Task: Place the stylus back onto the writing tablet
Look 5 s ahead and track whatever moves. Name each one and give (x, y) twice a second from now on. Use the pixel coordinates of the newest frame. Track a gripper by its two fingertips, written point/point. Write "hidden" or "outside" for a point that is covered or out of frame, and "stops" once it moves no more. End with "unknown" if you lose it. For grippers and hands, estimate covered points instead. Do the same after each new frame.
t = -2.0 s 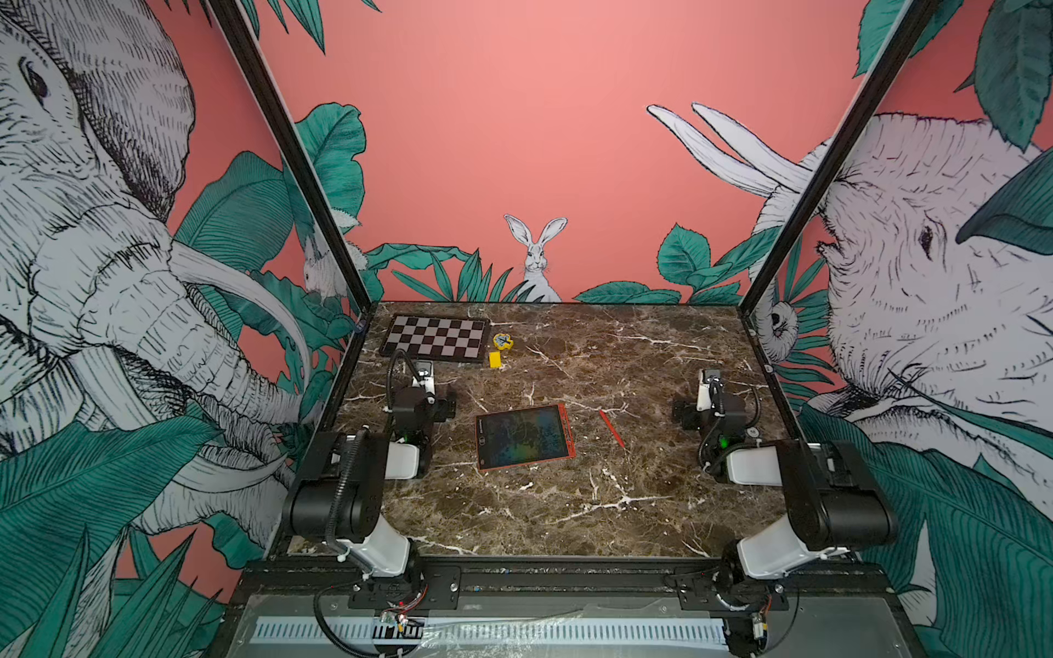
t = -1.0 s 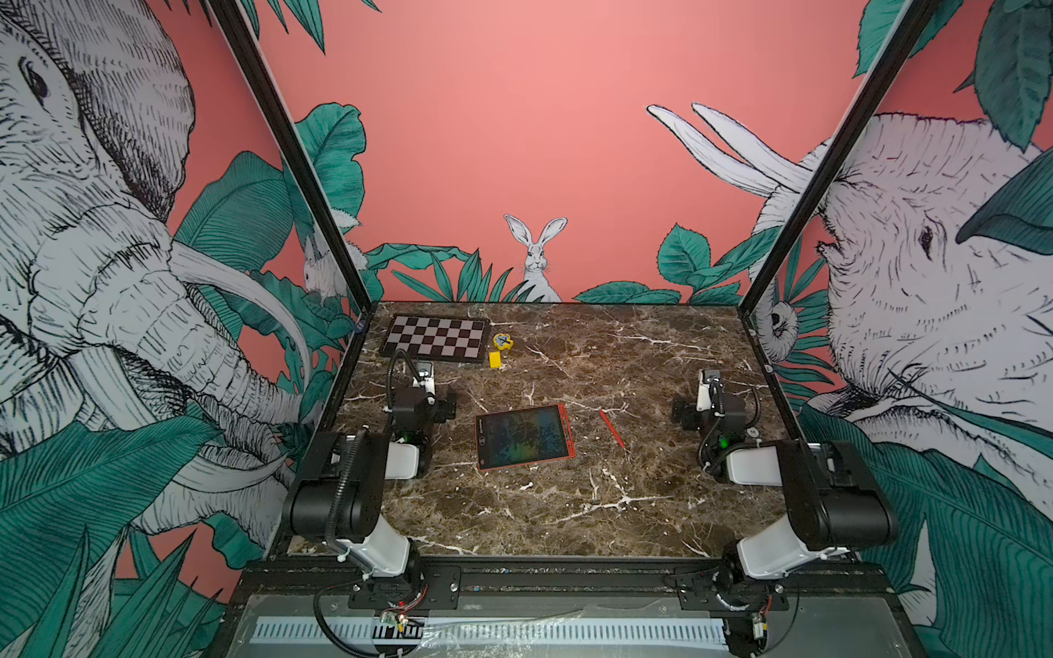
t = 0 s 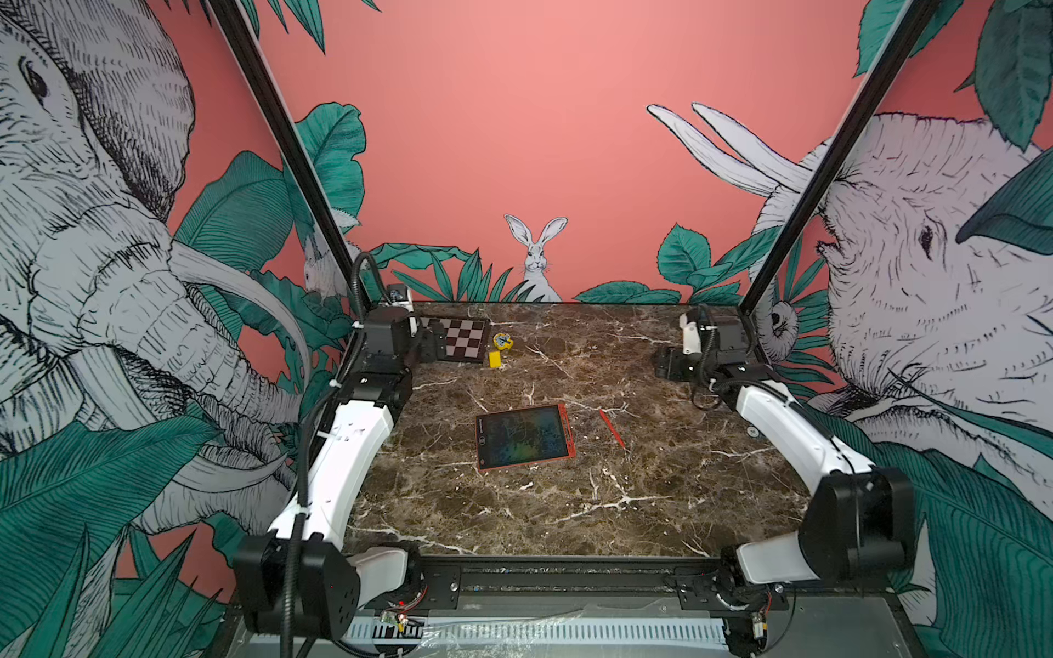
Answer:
red stylus: (612, 428) (612, 428) (612, 428) (612, 428) (612, 428) (609, 427) (599, 423) (579, 417) (569, 419) (566, 427) (567, 429)
left gripper: (413, 342)/(421, 342) (457, 371)/(464, 371) (468, 395)/(475, 394) (475, 409)/(481, 406) (480, 413)/(485, 410) stops
right gripper: (675, 365)/(686, 362) (617, 401)/(634, 395) (607, 421)/(625, 416) (604, 427)/(621, 422) (605, 428)/(616, 424) (603, 427)/(612, 423) (594, 423)/(602, 420) (576, 417)/(584, 414) (566, 418)/(573, 415) (563, 424)/(569, 421) (564, 427)/(571, 424)

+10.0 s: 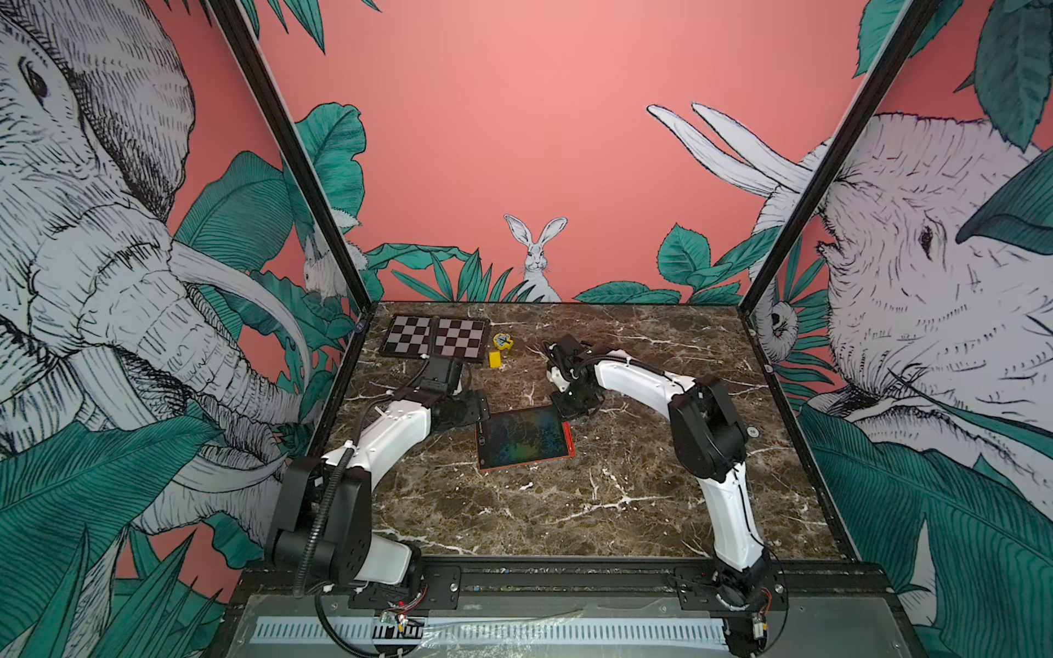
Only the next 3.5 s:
left gripper: (480, 415)/(485, 411) (461, 400)/(468, 399) (420, 384)/(429, 384) (405, 401)/(413, 399) (403, 413)/(411, 411) (407, 417)/(416, 416) (422, 406)/(431, 406) (421, 399)/(429, 399)
right gripper: (559, 419)/(566, 416) (573, 392)/(580, 389) (660, 389)/(668, 386) (694, 416)/(702, 416) (689, 413)/(698, 412) (699, 407)/(708, 407) stops

